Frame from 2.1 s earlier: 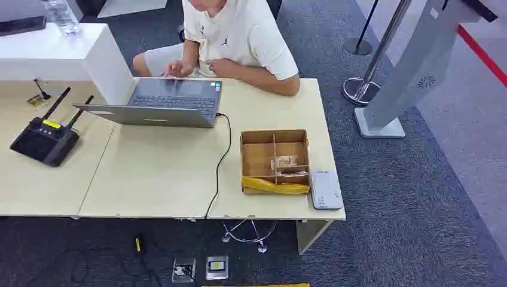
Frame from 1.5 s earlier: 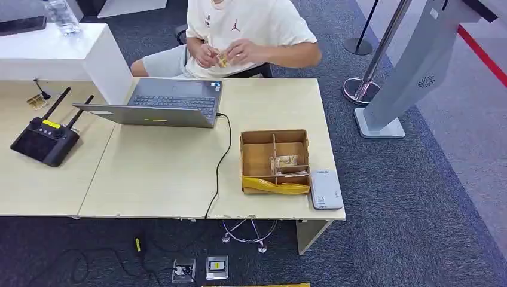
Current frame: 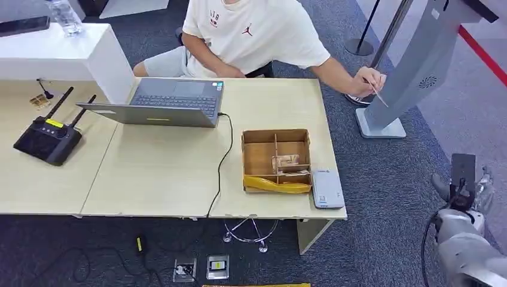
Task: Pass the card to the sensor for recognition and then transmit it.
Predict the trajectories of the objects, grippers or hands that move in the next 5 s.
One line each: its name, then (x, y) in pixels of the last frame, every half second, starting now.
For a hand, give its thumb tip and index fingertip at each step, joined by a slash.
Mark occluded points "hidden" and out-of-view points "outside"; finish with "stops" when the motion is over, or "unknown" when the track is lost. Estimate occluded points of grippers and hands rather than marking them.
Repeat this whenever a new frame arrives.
gold card 1: (379, 95) (363, 90) (334, 85) (306, 82) (337, 91) (311, 116) (298, 139) (294, 141) (293, 139) (293, 137) (297, 138)
gold card 2: (294, 172) (294, 172) (289, 171) (284, 171) (294, 172) stops
divided cardboard box: (276, 161) (276, 161) (271, 160) (266, 159) (276, 160) stops
robot hand: (434, 176)/(485, 167) (395, 130)/(433, 111) (410, 114)/(449, 92) (441, 118)/(487, 92) (350, 114)/(389, 67) (316, 134)/(334, 79) (299, 150)/(302, 89) (293, 152)/(290, 98) (291, 146)/(286, 122) (291, 139)/(289, 129) (295, 140)/(294, 131)
human hand on the right: (366, 82)/(376, 89) (351, 79)/(360, 85) (322, 76)/(330, 81) (294, 75)/(300, 78) (323, 82)/(328, 84) (295, 104)/(302, 107) (285, 128)/(290, 131) (282, 132)/(288, 135) (280, 130)/(286, 131) (268, 106)/(273, 110) (239, 81)/(246, 92)
human hand on the left: (240, 73)/(244, 78) (241, 72)/(246, 77) (234, 73)/(239, 78) (225, 74)/(230, 80) (240, 71)/(245, 76) stops

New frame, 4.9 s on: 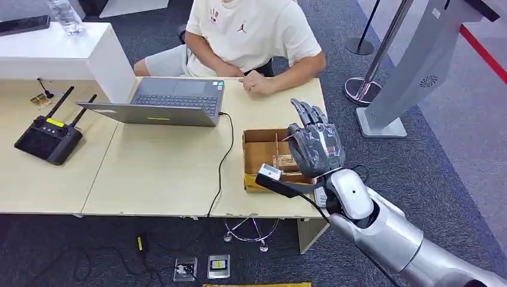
gold card 1: (293, 137) (315, 142) (330, 155) (342, 174) (330, 186) (324, 189) (323, 190) (325, 185) (328, 180) (332, 144) (318, 97)
robot hand: (291, 139)/(290, 130) (315, 143)/(313, 136) (331, 157)/(330, 150) (342, 178)/(343, 170) (329, 189)/(327, 182) (323, 193)/(322, 186) (321, 193)/(320, 186) (324, 188)/(323, 181) (327, 183)/(326, 176) (330, 147)/(329, 140) (315, 100)/(312, 93)
human hand on the right: (240, 80)/(247, 92) (236, 83)/(243, 94) (234, 85)/(241, 95) (234, 86)/(241, 95) (234, 86)/(241, 95) (234, 86)/(241, 96) (234, 87)/(241, 96) (234, 87)/(241, 96) (236, 84)/(242, 97) (282, 84)/(284, 101) (308, 94)/(315, 104)

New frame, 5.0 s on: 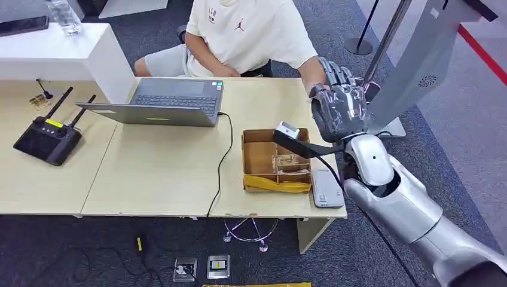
gold card 1: (318, 97) (295, 93) (290, 99) (283, 102) (258, 106) (252, 107) stops
robot hand: (315, 100)/(312, 93) (292, 93)/(288, 84) (285, 100)/(282, 89) (287, 109)/(286, 91) (302, 129)/(311, 84) (316, 146)/(331, 92) (322, 161)/(336, 110) (326, 175)/(337, 131) (322, 185)/(330, 145) (301, 189)/(304, 144) (285, 184)/(286, 140)
human hand on the right: (308, 94)/(315, 104) (291, 90)/(295, 99) (287, 93)/(290, 103) (281, 96)/(284, 104) (261, 103)/(261, 107) (252, 107)/(250, 115) (251, 109)/(249, 118) stops

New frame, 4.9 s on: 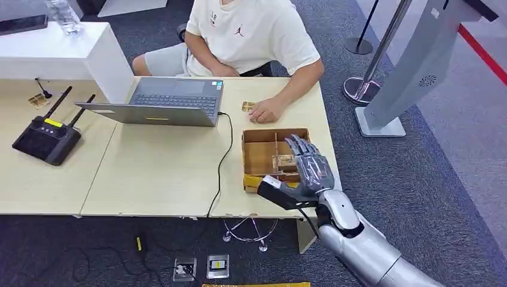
robot hand: (284, 184)/(286, 139) (286, 186)/(287, 143) (290, 187)/(292, 147) (296, 185)/(297, 152) (298, 178)/(296, 163) (298, 174)/(297, 164) (298, 174)/(297, 164) (296, 177)/(298, 147) (295, 177)/(297, 144) (295, 172)/(294, 160) (294, 171)/(292, 162)

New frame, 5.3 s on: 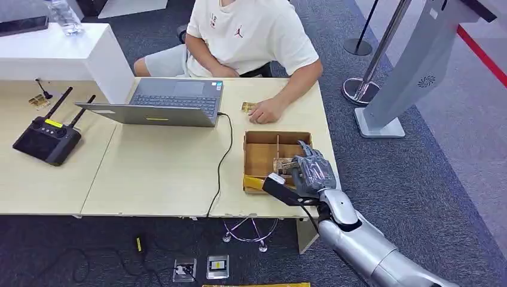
gold card 2: (292, 166) (302, 155) (309, 130) (314, 117) hidden hidden hidden (299, 98) (295, 172) stops
robot hand: (294, 170)/(291, 163) (303, 156)/(299, 149) (313, 127)/(308, 121) (318, 116)/(312, 109) (313, 113)/(313, 93) (309, 110)/(314, 76) (304, 108)/(315, 59) (382, 143)/(420, 99) (475, 218)/(505, 203) (493, 242)/(506, 230) outside
human hand on the right: (251, 111)/(250, 119) (251, 111)/(250, 119) (272, 102)/(273, 112) (302, 98)/(292, 110) (306, 100)/(300, 111) (309, 102)/(308, 112) (313, 104)/(317, 113) (306, 87)/(306, 98) (301, 173)/(310, 178) (291, 179)/(304, 181) (279, 163)/(292, 164)

